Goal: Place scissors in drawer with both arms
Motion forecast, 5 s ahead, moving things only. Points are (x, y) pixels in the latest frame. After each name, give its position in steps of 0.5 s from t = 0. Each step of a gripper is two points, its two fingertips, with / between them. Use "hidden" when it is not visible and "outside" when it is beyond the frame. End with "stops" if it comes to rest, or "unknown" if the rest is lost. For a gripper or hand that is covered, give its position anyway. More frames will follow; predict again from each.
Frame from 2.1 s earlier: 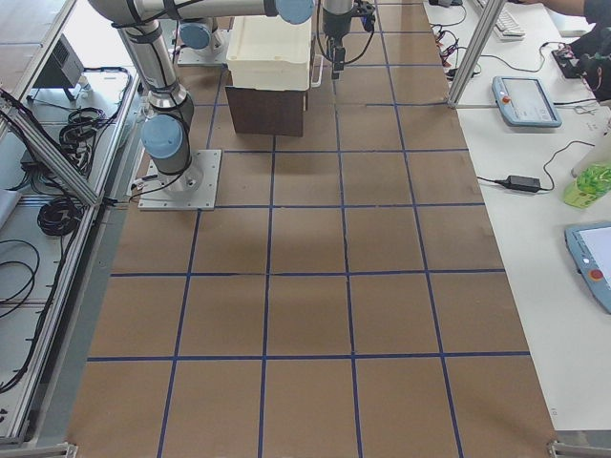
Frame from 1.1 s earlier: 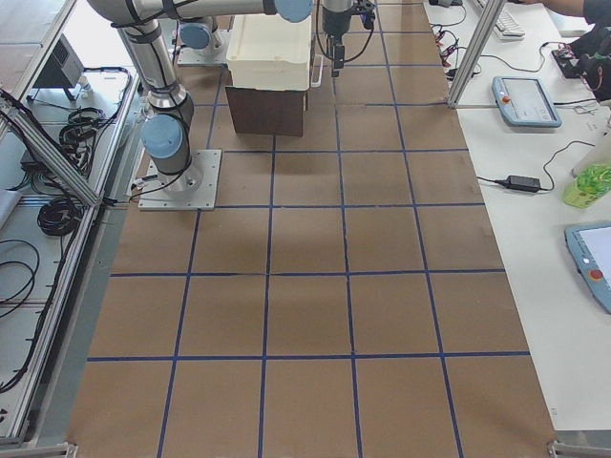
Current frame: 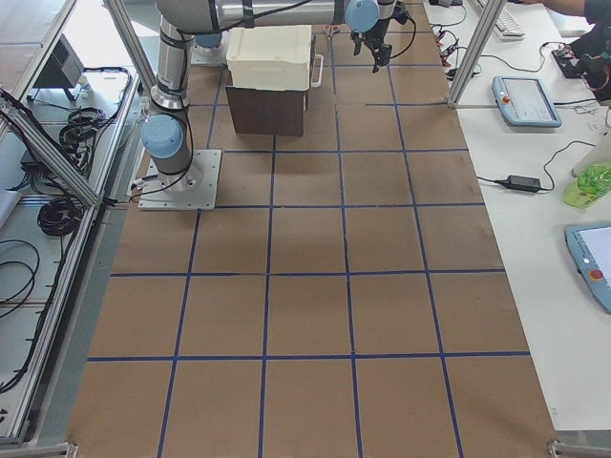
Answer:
robot's left gripper: outside (329, 6)/(312, 10) (329, 19)/(311, 21) (335, 29)/(317, 29) (336, 33)/(319, 34) (336, 35)/(319, 35) (334, 36)/(322, 37) (332, 37)/(324, 38) (333, 36)/(326, 36) (334, 34)/(328, 35) (336, 32)/(329, 32)
robot's right gripper: (356, 56)/(374, 72) (340, 59)/(361, 73) (326, 63)/(346, 77) (323, 66)/(343, 80) (319, 70)/(339, 84) (316, 74)/(336, 87) (314, 76)/(333, 89) (312, 78)/(332, 91) stops

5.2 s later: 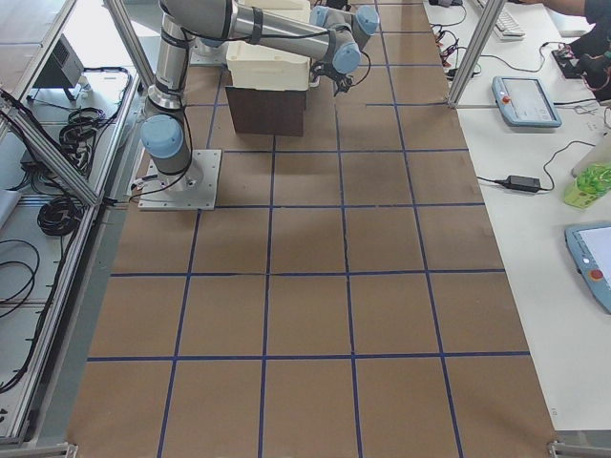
wooden drawer with white handle: (284, 74) (286, 74) (291, 74) (299, 74) (304, 74) (310, 75) (316, 75) (320, 75) (324, 75) (327, 75) (330, 75)
robot's left gripper: (337, 30)/(330, 30) (340, 24)/(333, 24) (342, 20)/(335, 21) (344, 17)/(337, 17) (344, 15)/(337, 16) (345, 13)/(338, 14) stops
robot's right gripper: (313, 82)/(333, 95) (315, 83)/(335, 95) (321, 81)/(342, 92) (329, 81)/(349, 92) (334, 82)/(355, 92) (341, 82)/(361, 93) (346, 82)/(366, 92) (350, 80)/(371, 89) (354, 80)/(375, 89) (358, 80)/(379, 90) (361, 81)/(382, 90)

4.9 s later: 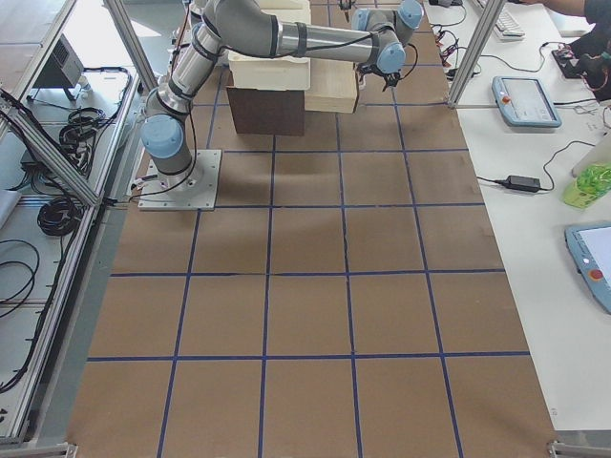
orange-handled scissors: (347, 11) hidden hidden hidden hidden (335, 46) (333, 59) (331, 71) (330, 73) stops
robot's left gripper: (348, 11)/(340, 12) (349, 9)/(341, 10) (348, 7)/(341, 8) (350, 9)/(342, 10) (346, 25)/(338, 26) (342, 45)/(334, 46) (336, 63)/(328, 63) (335, 71)/(324, 71) (343, 57)/(323, 57) (346, 12)/(328, 16) outside
robot's right gripper: (361, 81)/(382, 90) (363, 81)/(384, 90) (365, 76)/(387, 85) (370, 67)/(394, 77) (361, 62)/(385, 75) (346, 60)/(366, 78) (338, 64)/(350, 85) (337, 64)/(347, 84) stops

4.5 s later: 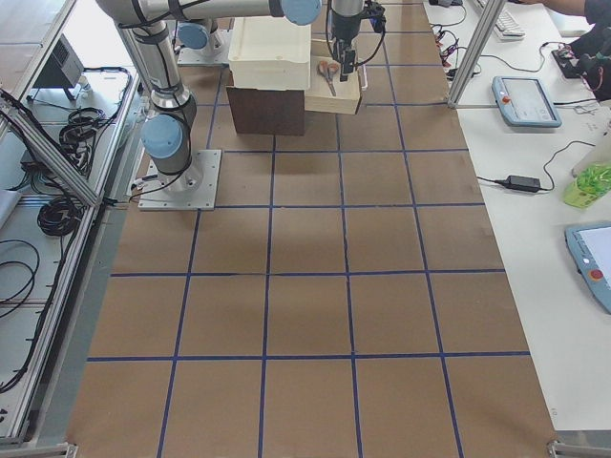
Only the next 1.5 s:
robot's left gripper: (346, 9)/(329, 13) outside outside outside

